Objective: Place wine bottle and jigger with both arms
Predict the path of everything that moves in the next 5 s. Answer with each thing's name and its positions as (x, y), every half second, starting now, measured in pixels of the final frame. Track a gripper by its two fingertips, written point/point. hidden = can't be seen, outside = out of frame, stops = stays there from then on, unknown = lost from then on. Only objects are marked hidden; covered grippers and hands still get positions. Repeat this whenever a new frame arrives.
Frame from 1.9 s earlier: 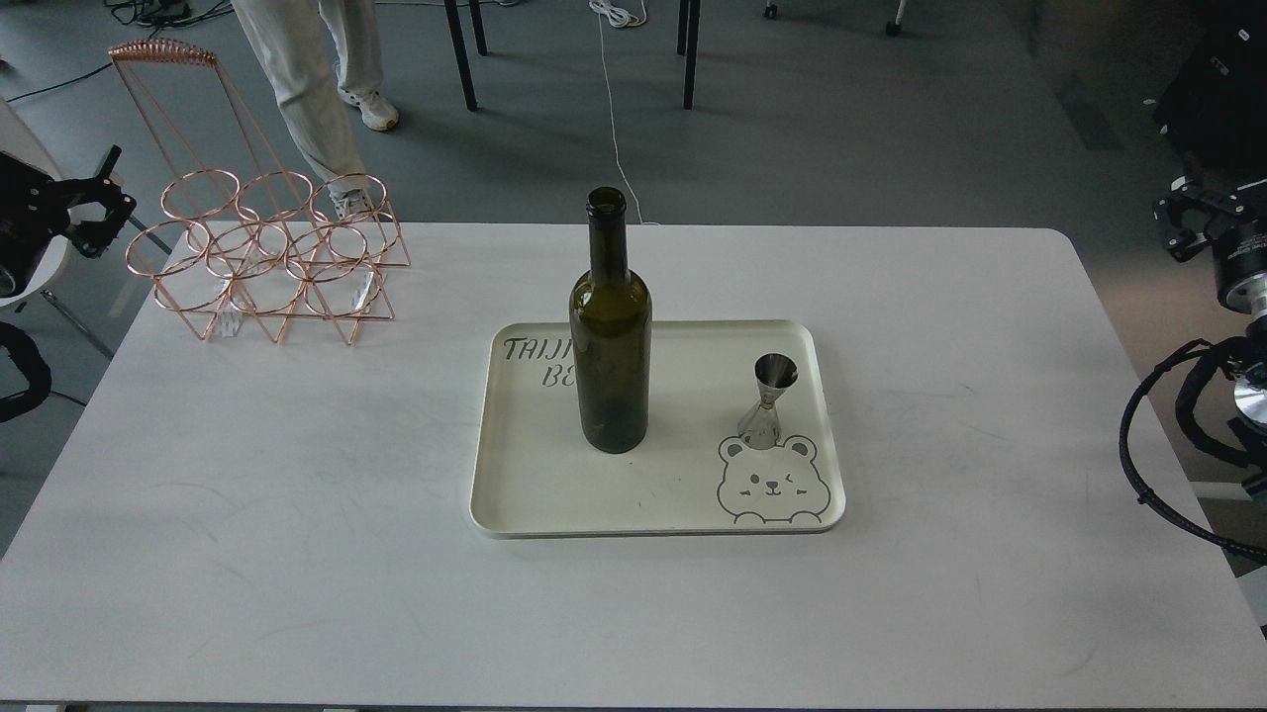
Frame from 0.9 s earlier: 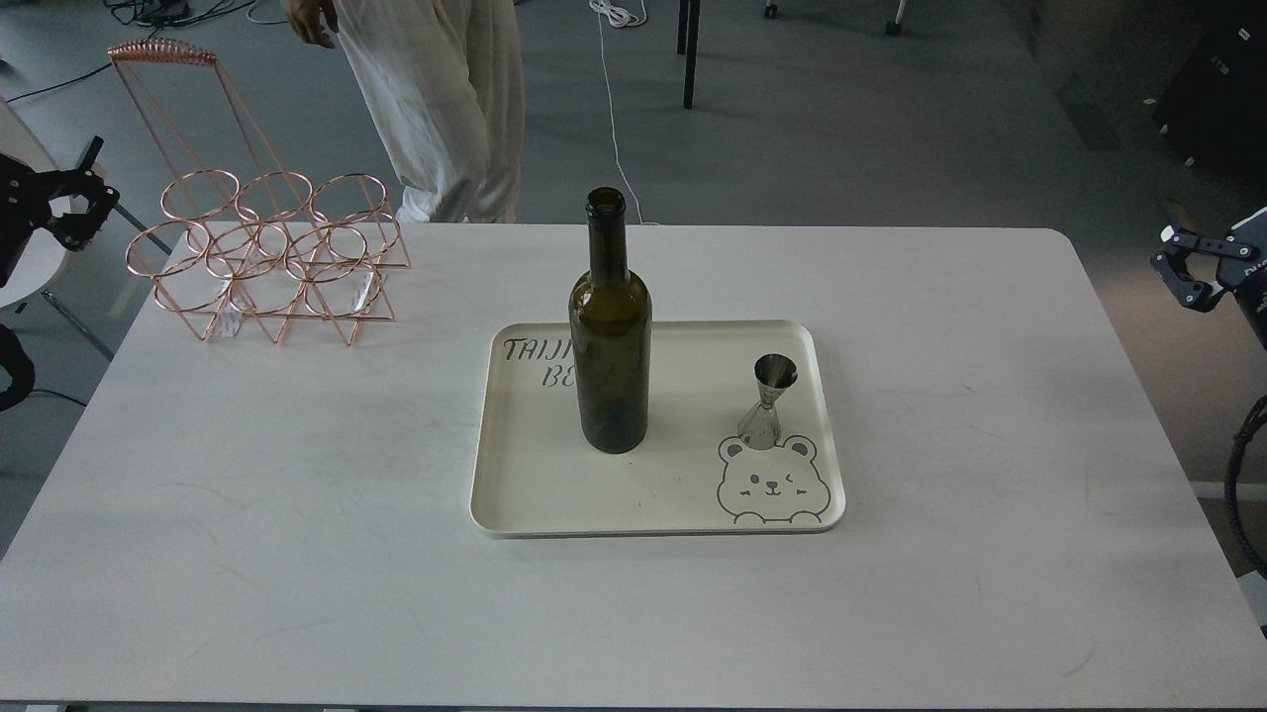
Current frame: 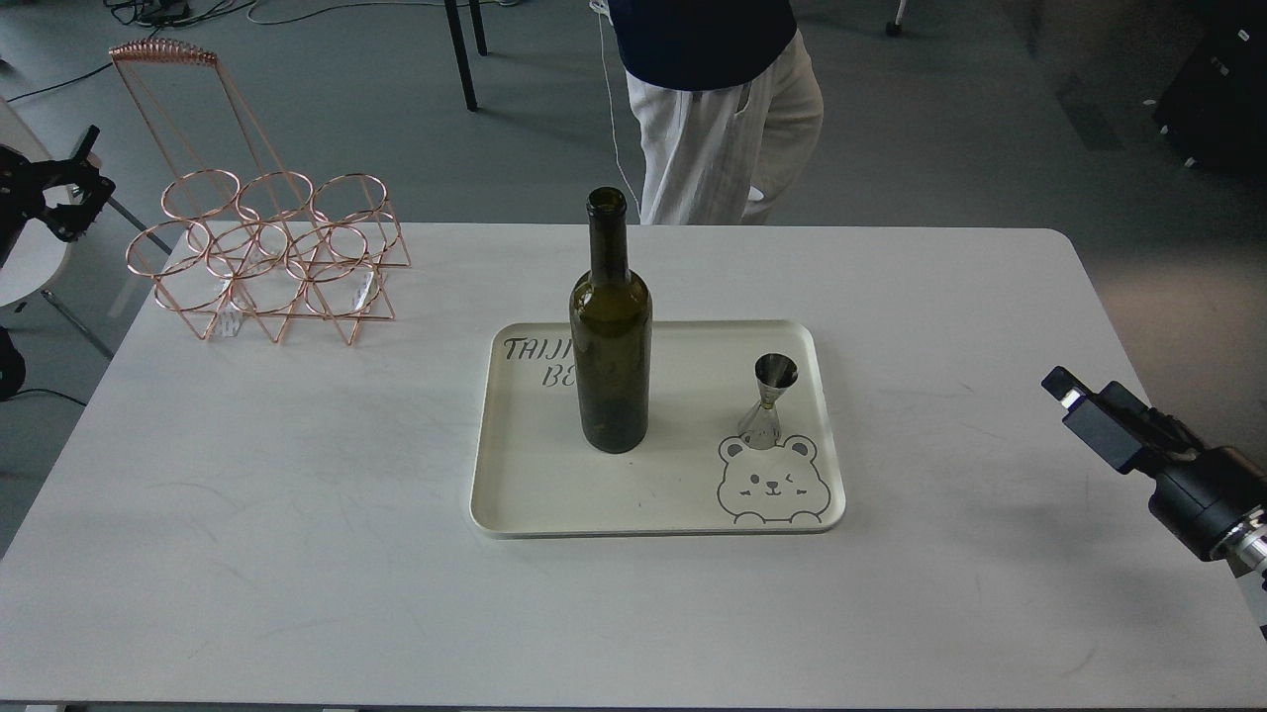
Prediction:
steel jigger: (768, 401) (768, 401) (768, 401) (768, 401) (776, 394) (908, 394) (1033, 394) stops
robot's left gripper: outside/(86, 128) outside/(90, 128) outside/(73, 120) outside/(66, 120) outside/(65, 120) outside/(41, 113) outside/(44, 112) outside/(42, 110) outside/(35, 107) outside/(60, 55) outside/(226, 90)
robot's right gripper: (1055, 372)/(1103, 389) (868, 450)/(915, 428) (774, 415)/(812, 389) (743, 403)/(758, 391) (757, 392)/(760, 390) (936, 322)/(939, 320) (1014, 389)/(1025, 388) (1004, 394)/(1042, 390) (1042, 450)/(1088, 444) (1220, 301)/outside (1265, 96)/outside

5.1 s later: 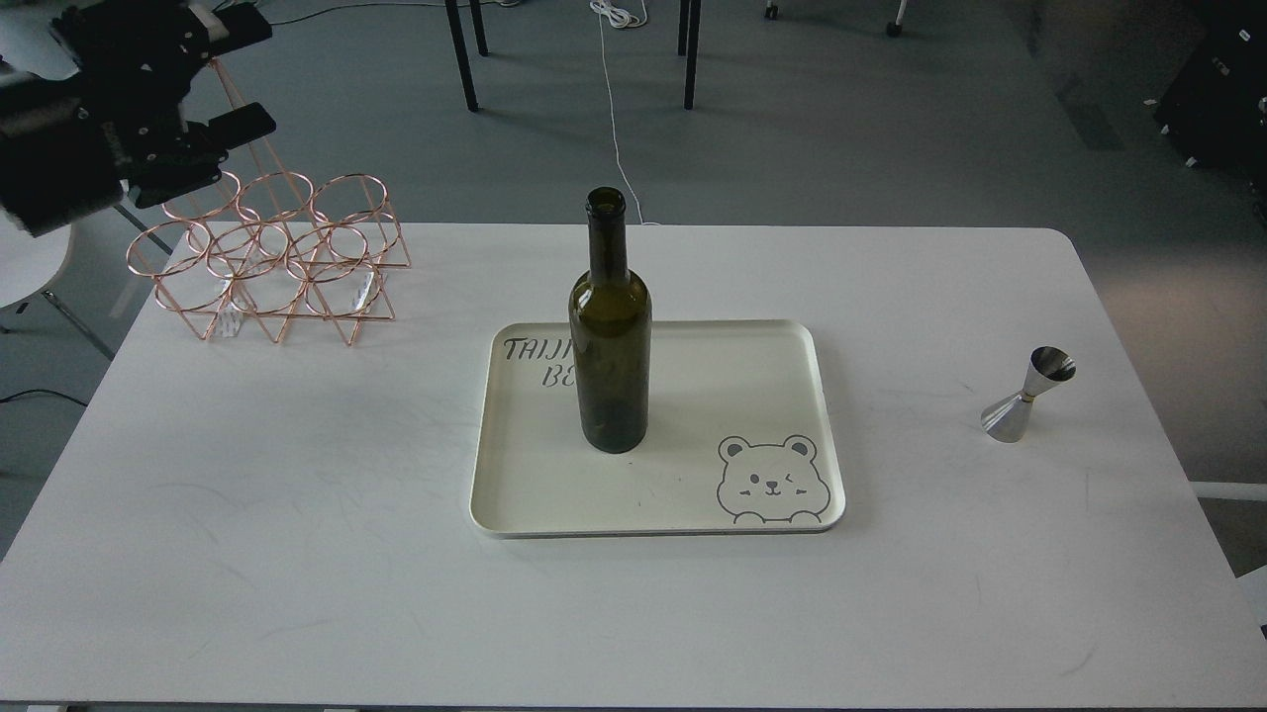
dark green wine bottle: (612, 336) (612, 336) (612, 336) (612, 336) (533, 268) (449, 198) (280, 109) (258, 116) (268, 137) (288, 164) (308, 187)
robot's left gripper: (278, 31)/(277, 115) (505, 222)/(442, 188) (643, 267)/(583, 215) (644, 239)/(620, 221) (635, 211)/(620, 200) (409, 25)/(390, 16) outside outside outside (266, 28)/(242, 24) (316, 69)/(272, 61)
robot's right gripper: (1250, 88)/(1237, 147) outside/(1253, 90) outside outside outside outside stops

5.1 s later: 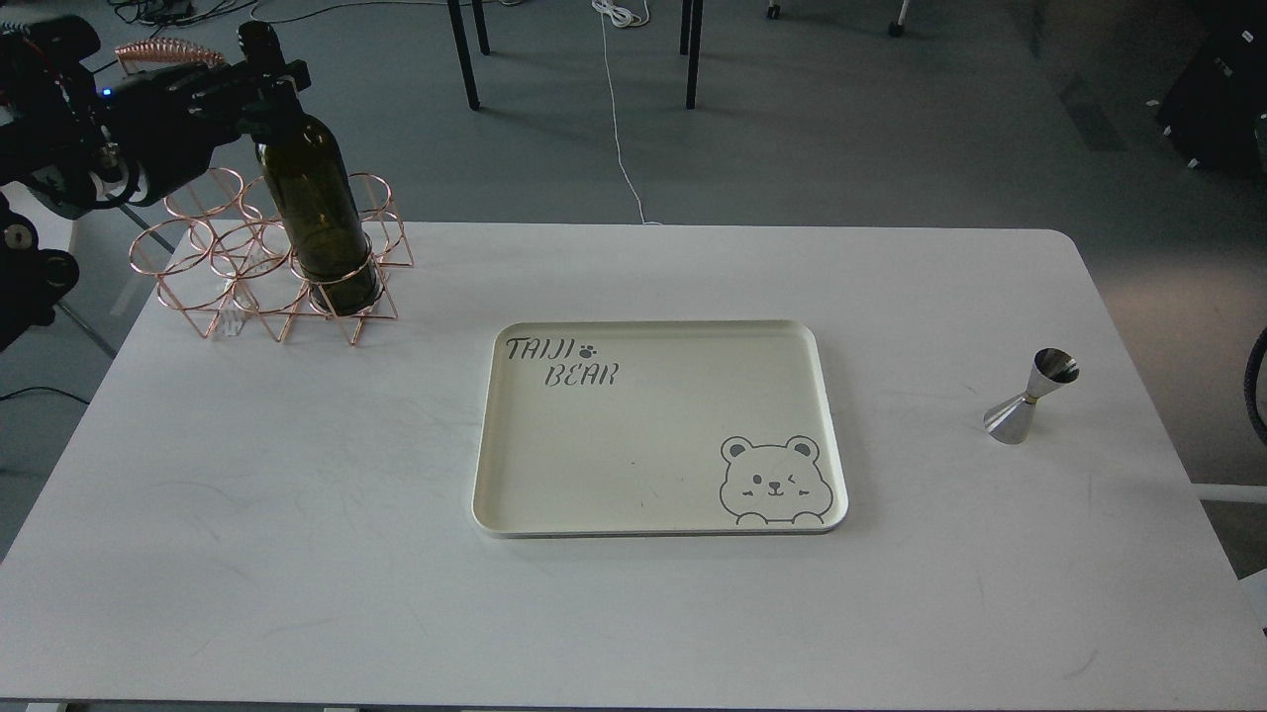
dark green wine bottle: (311, 190) (313, 198) (313, 198) (316, 204) (313, 200) (312, 208) (312, 219) stops
robot's left gripper: (317, 70)/(271, 61) (326, 85)/(261, 74) (320, 82)/(281, 75) (326, 95)/(278, 86) (322, 80)/(261, 69) (307, 77)/(270, 70) (322, 81)/(245, 68) outside outside outside/(84, 110) outside/(82, 176)
robot's right gripper: outside outside outside outside outside outside outside outside outside outside outside/(1232, 214)

